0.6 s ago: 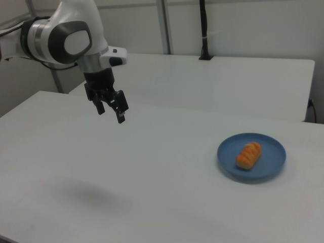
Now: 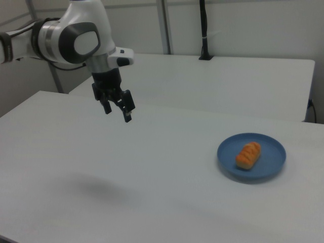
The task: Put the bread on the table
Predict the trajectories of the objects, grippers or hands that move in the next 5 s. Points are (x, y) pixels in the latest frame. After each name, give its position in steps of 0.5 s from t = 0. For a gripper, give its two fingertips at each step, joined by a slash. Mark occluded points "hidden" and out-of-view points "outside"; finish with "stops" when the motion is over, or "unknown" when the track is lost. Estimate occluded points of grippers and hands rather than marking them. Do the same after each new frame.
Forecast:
golden bread loaf: (249, 155) (249, 155) (249, 155) (249, 155) (249, 155) (250, 155) (251, 155) (251, 146) (240, 135) (182, 131) (128, 131)
gripper: (128, 121)/(110, 114) (166, 121)/(147, 114) (218, 136)/(198, 130) (253, 146)/(232, 138) (261, 151)/(241, 143) (261, 157)/(241, 149) (257, 159)/(246, 155) (254, 151)/(252, 150) (247, 133)/(244, 132) (192, 119)/(190, 118) (131, 131)/(128, 130)

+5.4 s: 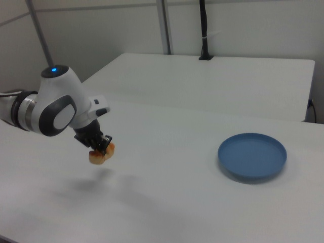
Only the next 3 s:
golden bread loaf: (102, 153) (99, 167) (96, 181) (95, 184) stops
gripper: (104, 154)/(102, 153) (99, 177)/(96, 176) (99, 185)/(95, 184) (106, 189)/(88, 185) (108, 178)/(91, 174) (100, 146)/(82, 141) (104, 118)/(84, 113)

